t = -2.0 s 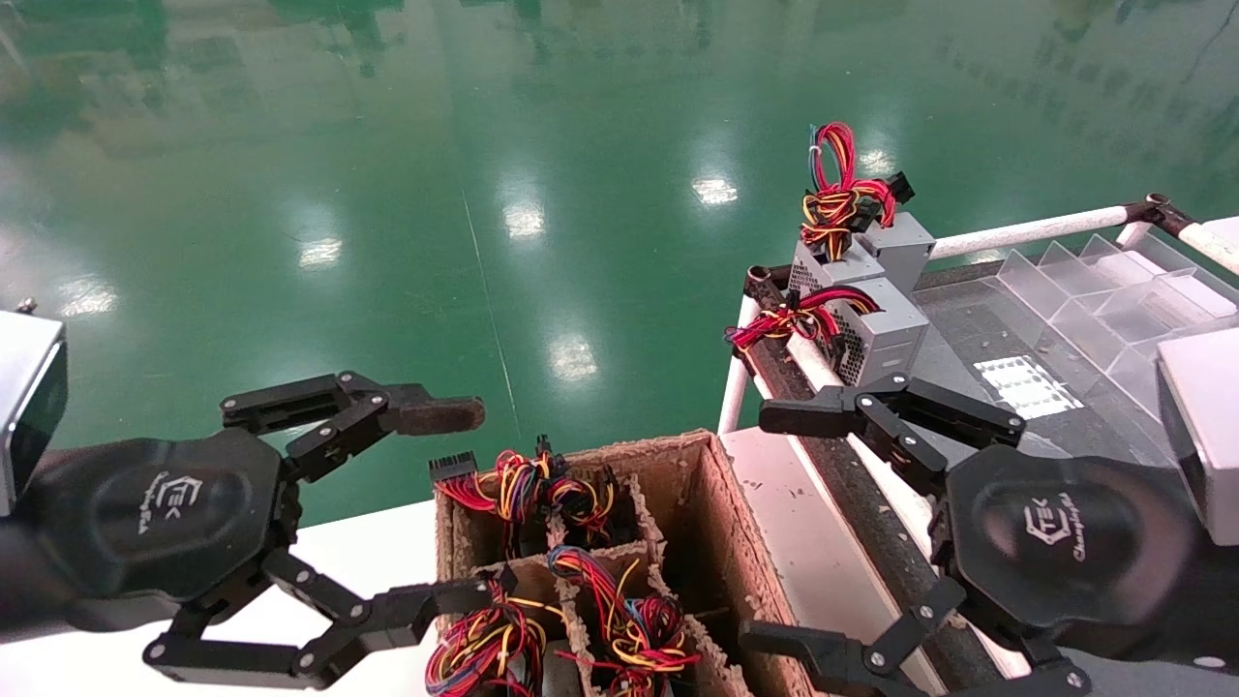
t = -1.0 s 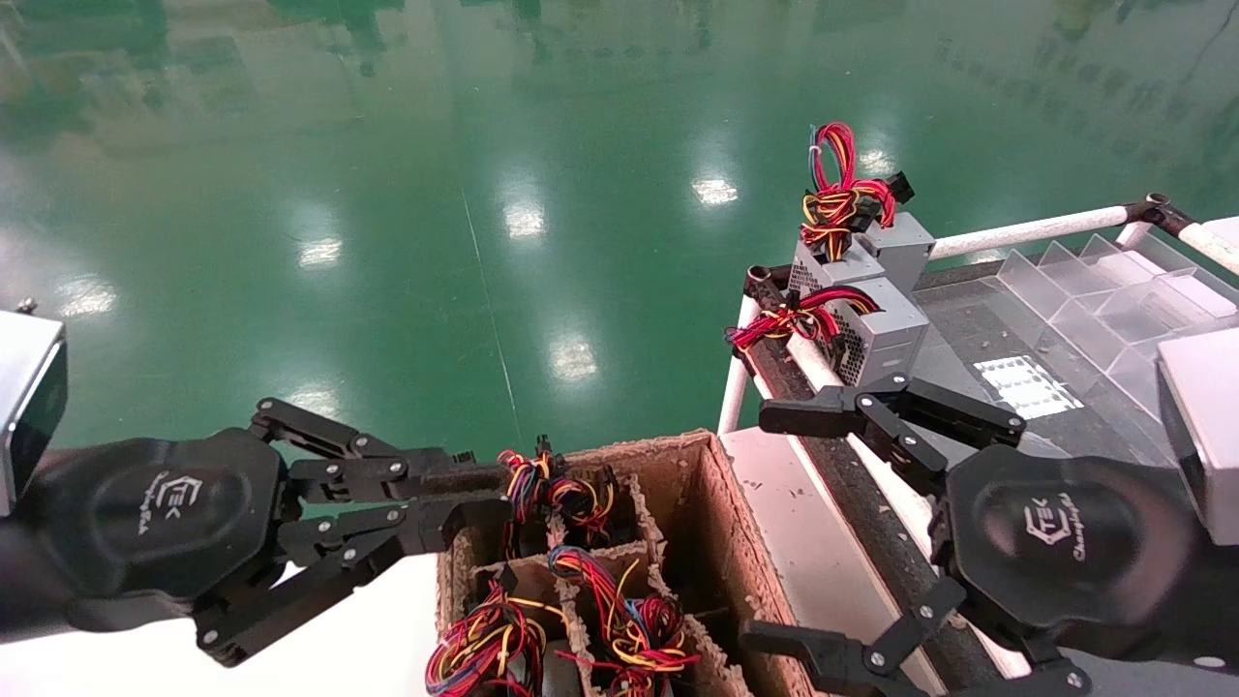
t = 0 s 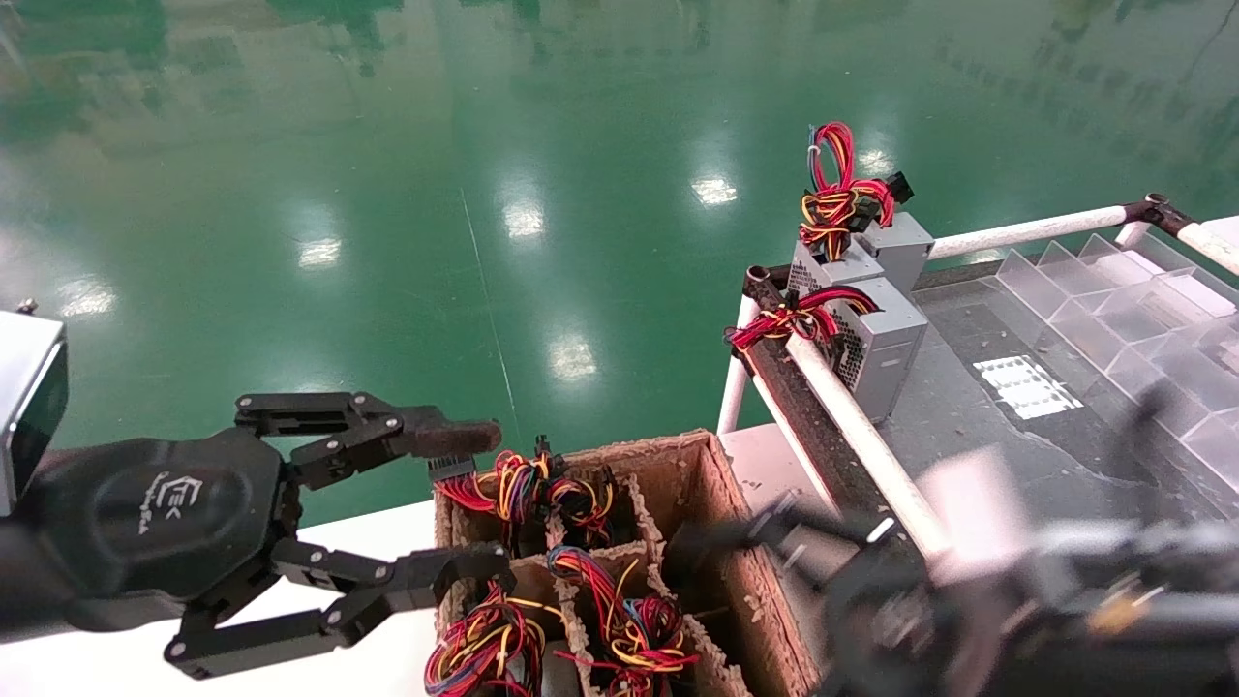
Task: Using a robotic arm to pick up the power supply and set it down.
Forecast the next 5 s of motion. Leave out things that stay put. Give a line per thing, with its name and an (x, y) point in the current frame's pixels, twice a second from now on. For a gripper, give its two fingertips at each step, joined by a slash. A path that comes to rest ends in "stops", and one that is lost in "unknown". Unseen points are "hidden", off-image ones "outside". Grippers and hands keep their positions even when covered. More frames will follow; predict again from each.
grey power supply with coloured cables: hidden hidden hidden hidden hidden hidden hidden (732, 496) (870, 441) (1008, 386) (1032, 355)
robot's left gripper: (408, 517)/(412, 444) (387, 558)/(396, 414) (370, 580)/(385, 401) stops
robot's right gripper: outside/(651, 590) outside outside outside outside outside (599, 552)/(602, 534) (787, 251)/(792, 240) (998, 132)/(1005, 123) (1131, 153)/(1140, 145) (1080, 191)/(1087, 184)

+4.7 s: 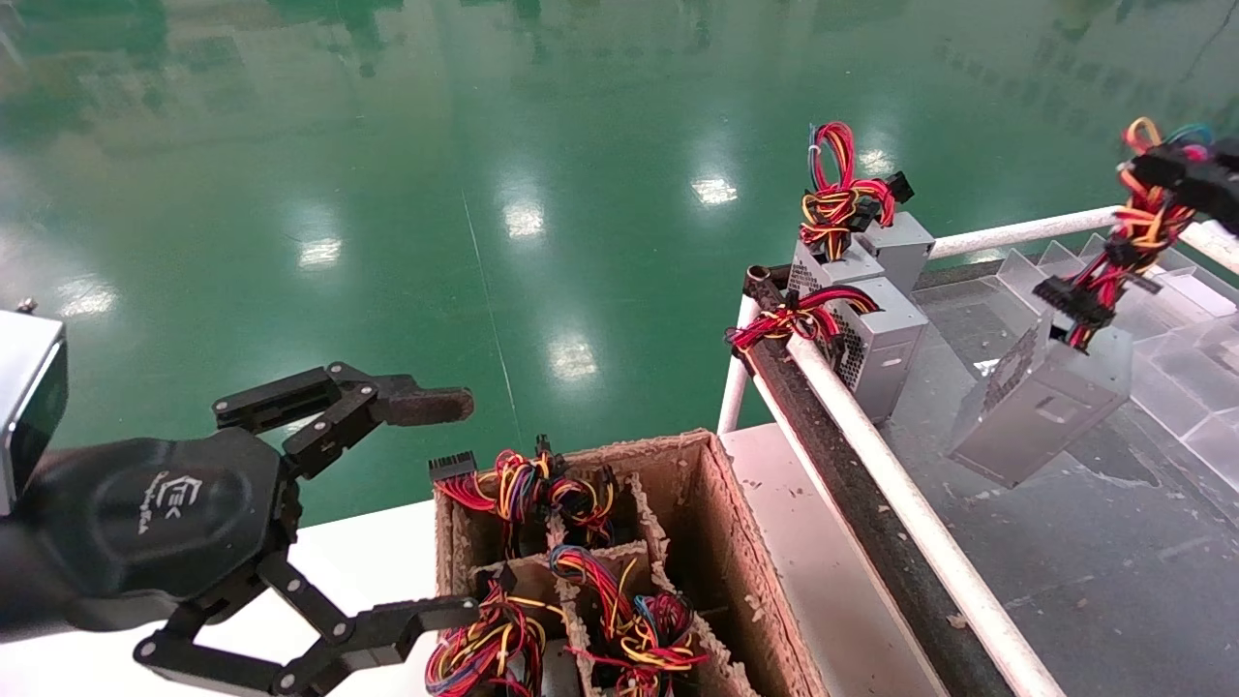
grey power supply with coloured cables: (1063, 364) (1012, 349) (971, 327) (945, 292) (954, 321) (958, 327) (945, 309) (916, 295) (906, 294) (901, 295) (896, 294)
robot's right gripper: (1123, 176)/(1131, 169) (1059, 183)/(1066, 176) (1025, 160)/(1033, 153) (980, 152)/(987, 146) (997, 179)/(1004, 172) (1005, 180)/(1012, 172) (956, 169)/(963, 162) (900, 161)/(906, 154) (878, 172)/(885, 164) (887, 169)/(904, 150) (894, 128)/(938, 89)

